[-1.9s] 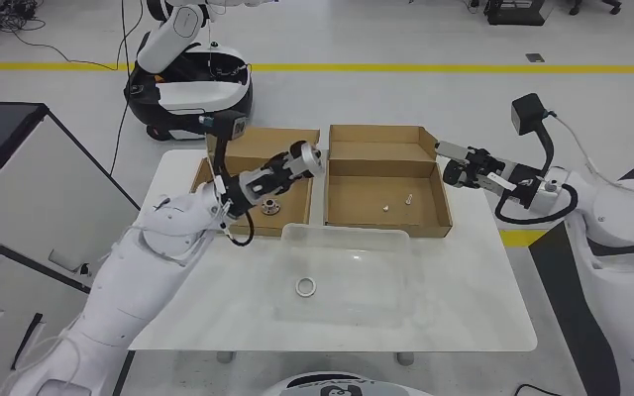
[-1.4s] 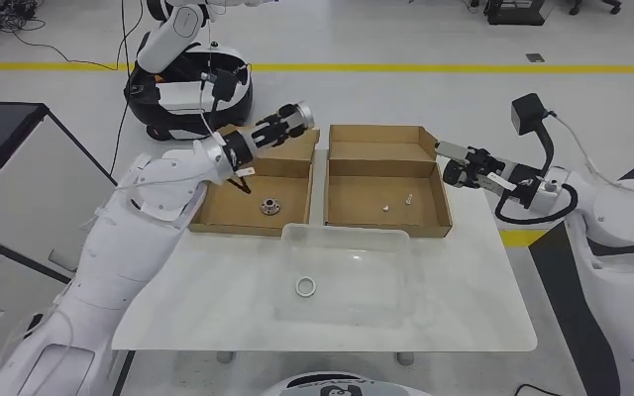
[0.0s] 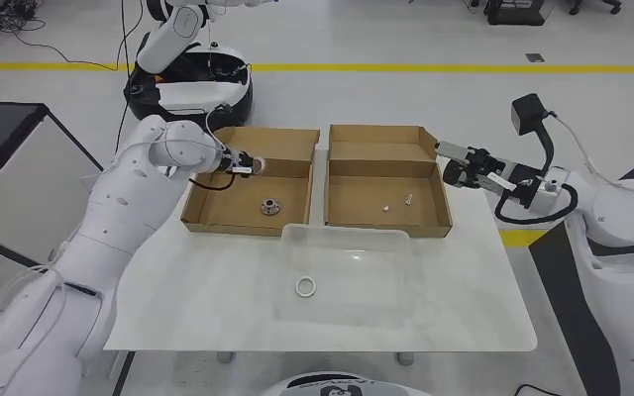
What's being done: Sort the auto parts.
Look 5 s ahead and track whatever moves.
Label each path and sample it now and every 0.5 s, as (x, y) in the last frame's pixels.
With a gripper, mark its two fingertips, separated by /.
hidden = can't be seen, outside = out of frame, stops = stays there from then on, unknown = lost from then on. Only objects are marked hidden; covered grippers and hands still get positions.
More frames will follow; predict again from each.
white ring: (258, 165) (248, 181) (245, 192) (245, 196) (246, 199) (247, 200) (247, 200) hidden hidden hidden hidden
robot's left gripper: (253, 169)/(253, 169) (241, 184)/(241, 184) (239, 192)/(239, 193) (239, 197)/(240, 197) (221, 187)/(257, 195) (244, 164)/(287, 183) (260, 178)/(305, 204) (260, 177)/(304, 205) (277, 195)/(314, 244) (294, 206)/(317, 265) (305, 220)/(312, 281)

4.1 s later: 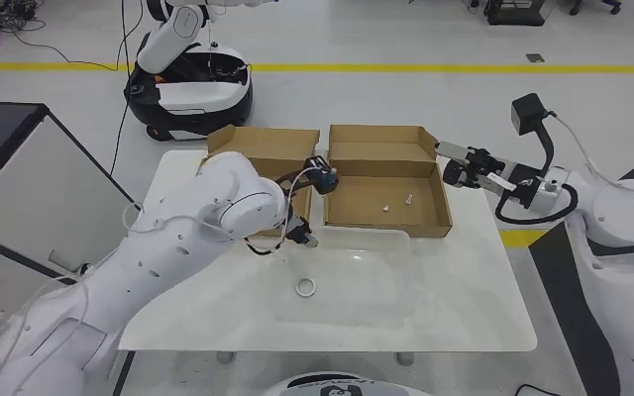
robot's left gripper: (283, 197)/(316, 249) (297, 210)/(316, 270) (307, 225)/(311, 285) (314, 230)/(315, 292) (315, 232)/(309, 295) (307, 245)/(305, 286) (310, 245)/(307, 291) (310, 244)/(307, 292) (311, 242)/(308, 301) (309, 252)/(307, 293) (307, 260)/(306, 290)

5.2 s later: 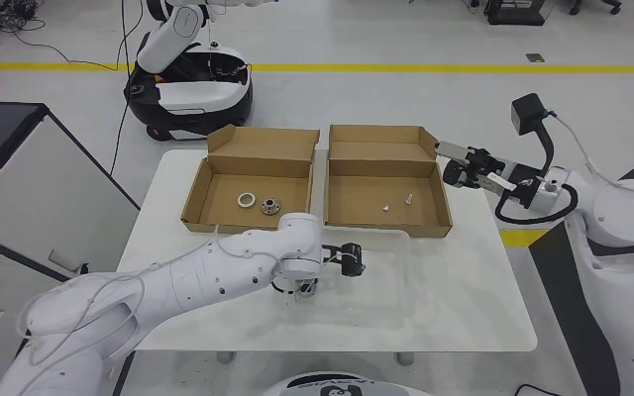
white ring: (306, 287) (315, 289) (319, 288) (319, 288) (320, 285) (321, 278) (321, 274) (328, 244) (312, 246) (291, 237) (282, 237)
robot's left gripper: (309, 262)/(308, 291) (319, 264)/(317, 292) (318, 265)/(316, 288) (320, 271)/(319, 288) (320, 279)/(319, 282) (326, 269)/(326, 270) (322, 266)/(322, 267) (329, 232)/(330, 233) (320, 240)/(320, 241) (301, 226)/(301, 228) (302, 225)/(301, 226)

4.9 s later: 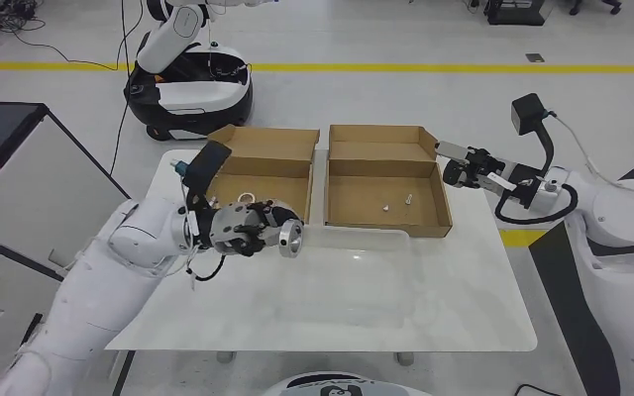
white ring: (290, 239) (250, 232) (229, 219) (245, 213) (247, 208) (238, 202) (233, 200) (230, 198) (267, 171) (312, 128) (316, 119)
robot's left gripper: (303, 227)/(302, 228) (291, 224)/(290, 225) (221, 194)/(219, 195) (271, 198)/(270, 199) (225, 182)/(223, 183) (274, 193)/(273, 194) (254, 185)/(252, 186) (254, 185)/(252, 186) (302, 155)/(301, 156) (320, 112)/(320, 112) (317, 116)/(317, 116)

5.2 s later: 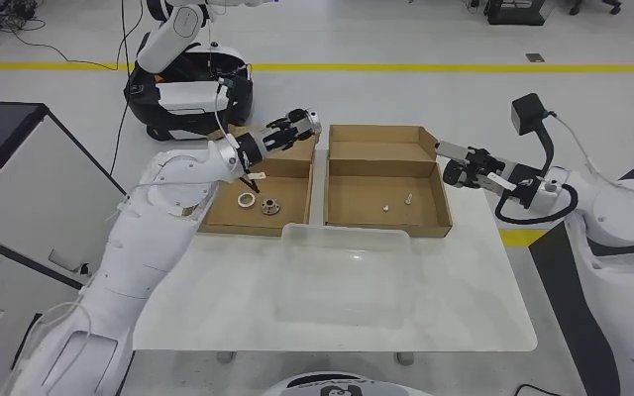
white ring: (314, 124) (312, 128) (299, 159) (278, 168) (261, 173) (248, 181) (234, 189) (229, 193) stops
robot's left gripper: (313, 122)/(313, 122) (308, 127)/(309, 127) (291, 167)/(292, 167) (271, 171)/(272, 171) (248, 177)/(249, 177) (230, 182)/(231, 181) (216, 193)/(217, 193) (220, 199)/(221, 199) (211, 202)/(227, 199) (191, 195)/(241, 181) (212, 165)/(262, 153)

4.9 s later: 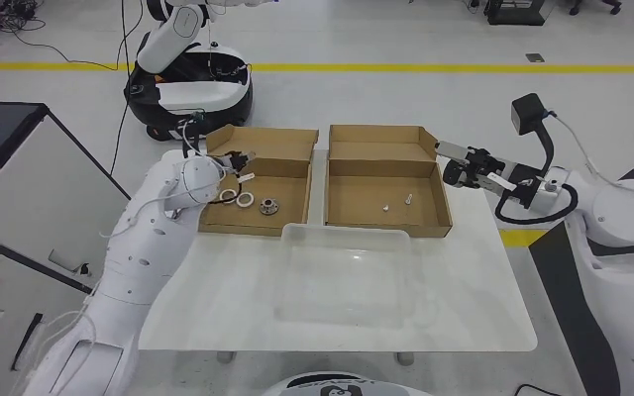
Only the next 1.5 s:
robot's left gripper: (206, 169)/(257, 155) (225, 159)/(271, 160) (200, 159)/(232, 165) (191, 160)/(221, 167)

